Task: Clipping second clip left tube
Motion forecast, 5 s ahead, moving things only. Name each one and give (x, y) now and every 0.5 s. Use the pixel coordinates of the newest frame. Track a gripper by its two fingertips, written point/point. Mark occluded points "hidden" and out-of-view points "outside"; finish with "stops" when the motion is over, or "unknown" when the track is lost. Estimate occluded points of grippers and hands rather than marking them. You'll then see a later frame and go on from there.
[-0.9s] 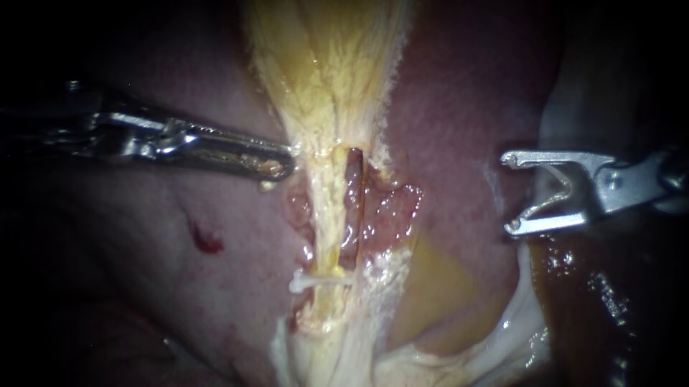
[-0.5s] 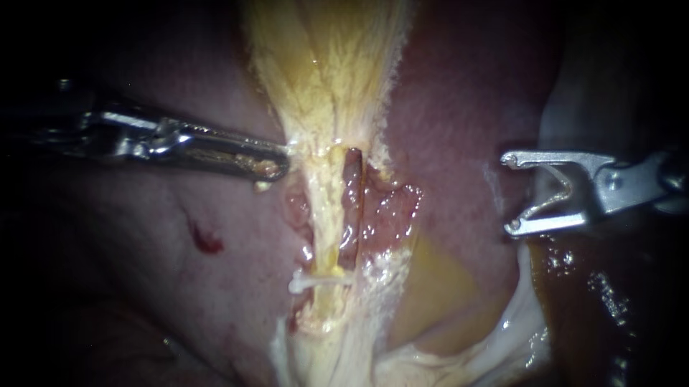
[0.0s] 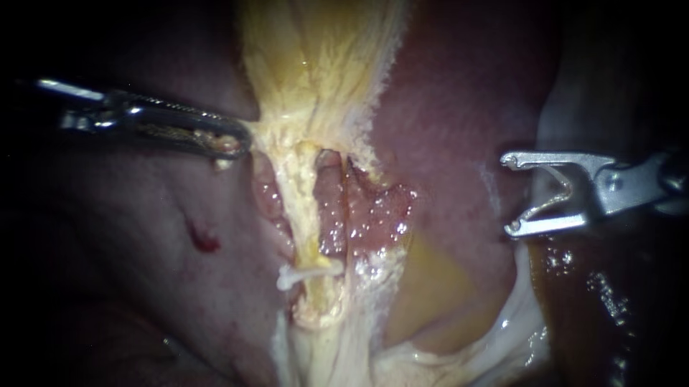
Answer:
white surgical clip: (540, 193) (529, 198) (457, 230) (412, 244) (385, 255) (374, 255) (363, 256) (337, 267) (310, 278) (301, 293) (299, 312)
pale yellow duct tube: (306, 224) (304, 224) (307, 228) (308, 229) (309, 229) (310, 230) (310, 231) (306, 231) (300, 231) (299, 237) (299, 247)
white surgical clip: (309, 274) (307, 273) (310, 277) (310, 277) (311, 277) (312, 277) (312, 278) (308, 282) (303, 285) (300, 295) (297, 309)
left gripper: (251, 137)/(248, 148) (245, 141)/(242, 153) (252, 147)/(249, 159) (254, 148)/(251, 160) (256, 149)/(253, 161) (258, 151)/(254, 163) (259, 153)/(256, 165) stops
right gripper: (503, 160)/(506, 230) (490, 166)/(494, 236) (419, 199)/(421, 270) (376, 215)/(376, 282) (350, 227)/(349, 293) (341, 228)/(339, 290) (332, 230)/(329, 290) (305, 239)/(305, 303) (272, 250)/(277, 313) (258, 268)/(268, 328) (255, 290)/(270, 351)

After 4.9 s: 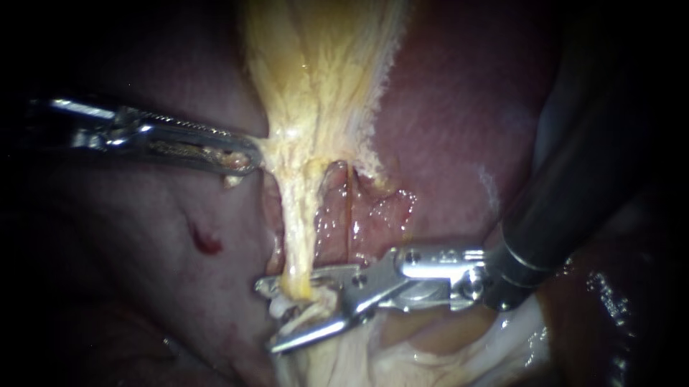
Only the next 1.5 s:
white surgical clip: (300, 309) (295, 327) (295, 318) (292, 320)
white surgical clip: (298, 306) (293, 321) stops
right gripper: (256, 286)/(271, 347) (249, 305)/(266, 367) (251, 305)/(261, 344) (248, 314)/(250, 327)

